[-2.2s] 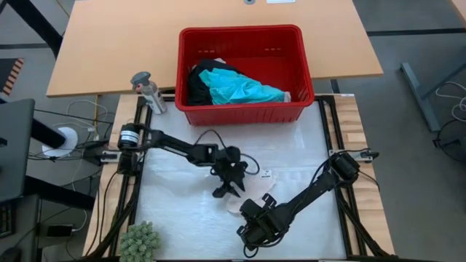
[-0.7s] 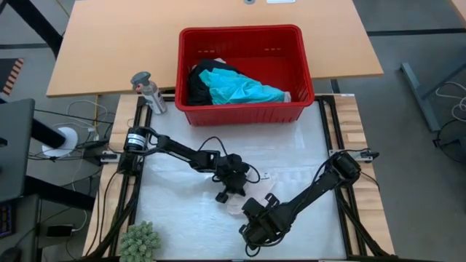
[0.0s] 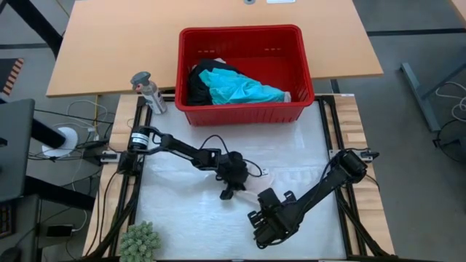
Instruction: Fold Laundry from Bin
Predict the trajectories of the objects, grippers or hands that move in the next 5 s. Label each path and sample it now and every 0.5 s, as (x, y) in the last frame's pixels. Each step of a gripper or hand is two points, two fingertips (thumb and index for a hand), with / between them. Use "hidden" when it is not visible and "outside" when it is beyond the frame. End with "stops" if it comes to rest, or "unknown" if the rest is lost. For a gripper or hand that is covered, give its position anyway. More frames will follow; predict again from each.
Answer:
small pale pink garment: (253, 188) (256, 187) (258, 187) (258, 183) (258, 181) (258, 179) stops
robot's left gripper: (246, 192)/(246, 192) (251, 181)/(251, 181) (255, 184)/(255, 184) (253, 184)/(253, 184) (253, 183)/(253, 183) (252, 184)/(252, 184) (253, 183)/(253, 183) (253, 183)/(253, 183) (253, 182)/(253, 182) (256, 170)/(256, 170) (252, 176)/(252, 176)
robot's right gripper: (266, 201)/(266, 201) (268, 200)/(268, 200) (268, 201)/(268, 201) (276, 191)/(276, 191) (269, 179)/(269, 179) (273, 175)/(273, 175) (274, 170)/(274, 170) (271, 166)/(273, 165) (271, 169)/(278, 164) (270, 183)/(276, 178) (271, 173)/(278, 168)

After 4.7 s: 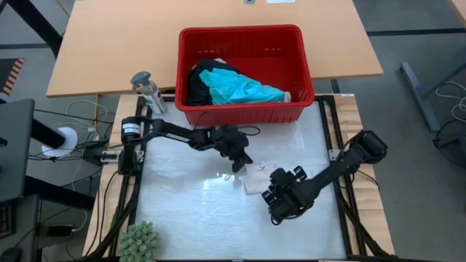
small pale pink garment: (261, 178) (261, 178) (261, 178) (261, 173) (261, 171) (263, 175) (265, 179) (268, 184) (270, 189) (272, 194) (278, 204)
robot's left gripper: (253, 162)/(253, 162) (255, 186)/(255, 186) (257, 181)/(257, 181) (256, 176)/(256, 176) (257, 166)/(257, 166) (253, 161)/(253, 161) (247, 158)/(247, 158) (242, 157)/(242, 157) (244, 167)/(244, 167) (261, 196)/(261, 196) (273, 200)/(273, 200)
robot's right gripper: (272, 180)/(279, 174) (275, 172)/(280, 168) (277, 171)/(281, 168) (276, 175)/(281, 172) (272, 171)/(283, 169) (263, 172)/(274, 169) (267, 179)/(273, 177) (279, 201)/(285, 200) (278, 196)/(287, 195) (285, 182)/(292, 181) (288, 188)/(294, 186)

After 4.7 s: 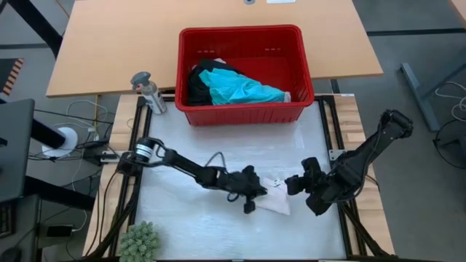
small pale pink garment: (272, 196) (282, 209) (291, 220) (291, 220) (292, 221) (298, 224) (304, 229) (311, 233) (315, 236) stops
robot's left gripper: (267, 194)/(267, 194) (281, 211)/(281, 211) (291, 224)/(291, 224) (253, 168)/(253, 168) (195, 104)/(195, 104) (179, 98)/(179, 98) (192, 107)/(192, 107) (193, 103)/(193, 104) (188, 95)/(192, 108) (196, 98)/(197, 109) (205, 78)/(208, 85)
robot's right gripper: (285, 182)/(292, 180) (291, 192)/(296, 189) (294, 193)/(299, 190) (302, 210)/(302, 210) (283, 225)/(283, 225) (304, 231)/(304, 231) (322, 238)/(323, 238) (321, 232)/(324, 230) (277, 180)/(284, 177) (258, 99)/(266, 91) (254, 76)/(259, 66)

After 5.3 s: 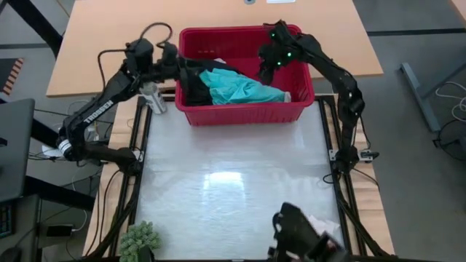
turquoise garment: (239, 87) (239, 87) (239, 87) (239, 87) (239, 87) (239, 87) (239, 86) (239, 84) (244, 84) (251, 84) (257, 84)
black garment: (208, 81) (208, 81) (208, 81) (208, 81) (208, 81) (208, 81) (209, 78) (210, 75) (221, 71) (238, 67) (252, 64)
hand on the right: outside outside (245, 227)/(256, 212) (248, 223)/(258, 208) (251, 217)/(261, 204) (254, 212)/(264, 200) (259, 209)/(270, 197) (266, 206)/(275, 194) (260, 213)/(268, 199) (245, 226)/(253, 210) (234, 235)/(241, 218)
robot's left gripper: (202, 62)/(205, 68) (192, 52)/(196, 56) (190, 54)/(194, 58) (185, 50)/(189, 54) (183, 49)/(187, 52) (182, 50)/(187, 52) (182, 50)/(187, 53) (181, 50)/(186, 52) (178, 47)/(184, 49) (199, 60)/(204, 62) (192, 53)/(197, 56)
robot's right gripper: (255, 76)/(258, 68) (247, 54)/(253, 48) (232, 66)/(237, 61) (236, 48)/(242, 43) (246, 55)/(252, 53) (244, 61)/(250, 58) (230, 78)/(234, 74) (230, 74)/(230, 74) (280, 20)/(280, 20) (250, 35)/(253, 33) (211, 66)/(213, 61)

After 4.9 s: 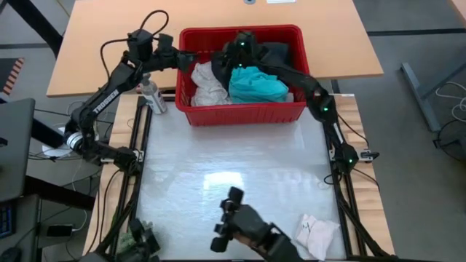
turquoise garment: (256, 84) (257, 83) (258, 81) (258, 81) (260, 82) (265, 81) (266, 83) (267, 84) (267, 84) (266, 84) (261, 83)
black garment: (251, 64) (253, 65) (255, 65) (255, 65) (257, 62) (262, 57) (256, 59) (255, 59) (255, 59) (255, 60) (254, 65)
white T-shirt: (210, 86) (210, 86) (210, 86) (210, 86) (213, 84) (223, 76) (225, 79) (225, 80) (225, 80) (223, 79) (213, 73)
hand on the right: (234, 236)/(241, 218) (237, 234)/(243, 214) (240, 232)/(245, 210) (239, 231)/(241, 210) (250, 230)/(254, 209) (276, 237)/(284, 220) (281, 252)/(288, 237) (282, 255)/(288, 240) (280, 256)/(287, 241) (280, 257)/(287, 243) (291, 253)/(297, 238)
robot's left gripper: (193, 52)/(198, 54) (191, 58)/(195, 60) (191, 58)/(195, 60) (190, 59)/(195, 61) (188, 55)/(194, 57) (204, 50)/(210, 55) (223, 52)/(226, 59) (219, 52)/(221, 61) (227, 62)/(229, 72) (226, 65)/(226, 65) (210, 30)/(210, 30)
robot's right gripper: (214, 62)/(217, 57) (209, 86)/(210, 80) (225, 92)/(224, 87) (221, 92)/(221, 90) (227, 60)/(227, 59) (242, 32)/(242, 31) (242, 45)/(242, 44) (244, 43)/(244, 42) (243, 44)/(244, 43) (240, 47)/(240, 46) (255, 33)/(259, 22)

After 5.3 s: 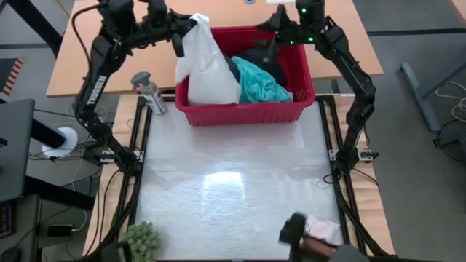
white T-shirt: (208, 69) (202, 84) (199, 102) (198, 111) (197, 112) (197, 111) (210, 99) (209, 114) (201, 152) (221, 182) (256, 160)
robot's left gripper: (198, 18)/(198, 18) (184, 35)/(184, 35) (184, 95)/(184, 95) (183, 113)/(183, 113) (184, 118)/(184, 118) (183, 117)/(183, 117) (185, 94)/(185, 94) (161, 83)/(161, 84) (79, 117)/(79, 117) (198, 118)/(198, 118) (245, 55)/(245, 55)
robot's right gripper: (249, 42)/(253, 29) (243, 74)/(241, 62) (243, 90)/(239, 80) (230, 104)/(224, 93) (219, 108)/(214, 97) (221, 102)/(221, 101) (241, 69)/(241, 69) (279, 76)/(279, 75) (303, 154)/(303, 154) (289, 123)/(290, 122) (322, 94)/(322, 94)

